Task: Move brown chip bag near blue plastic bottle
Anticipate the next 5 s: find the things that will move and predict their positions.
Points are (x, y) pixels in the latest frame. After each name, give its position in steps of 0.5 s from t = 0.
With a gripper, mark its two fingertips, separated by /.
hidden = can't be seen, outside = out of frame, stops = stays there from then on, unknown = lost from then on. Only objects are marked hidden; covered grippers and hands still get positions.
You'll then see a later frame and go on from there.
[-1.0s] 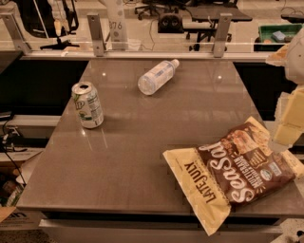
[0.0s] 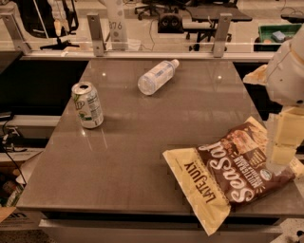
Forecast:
brown chip bag: (233, 173) (233, 173) (233, 173) (233, 173) (233, 173) (232, 172) (231, 166) (226, 158) (216, 146) (204, 127) (198, 110)
robot gripper with yellow fingers: (244, 80)/(275, 169) (231, 95)/(268, 184) (223, 107)/(263, 196) (219, 112)/(262, 199) (219, 120)/(261, 197) (220, 128)/(257, 190) (224, 131)/(250, 176) (224, 129)/(241, 161) (215, 117)/(230, 145) (203, 102)/(218, 127) (198, 87)/(211, 110)

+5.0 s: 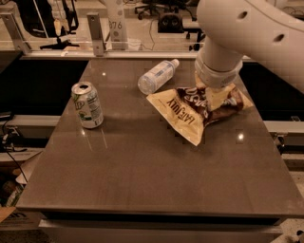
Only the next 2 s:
brown chip bag: (198, 110) (190, 99) (182, 92) (175, 88) (172, 92)
robot gripper with yellow fingers: (198, 87)/(211, 110) (190, 79)/(202, 101) (182, 73)/(194, 94) (175, 64)/(193, 92) (167, 51)/(204, 102)

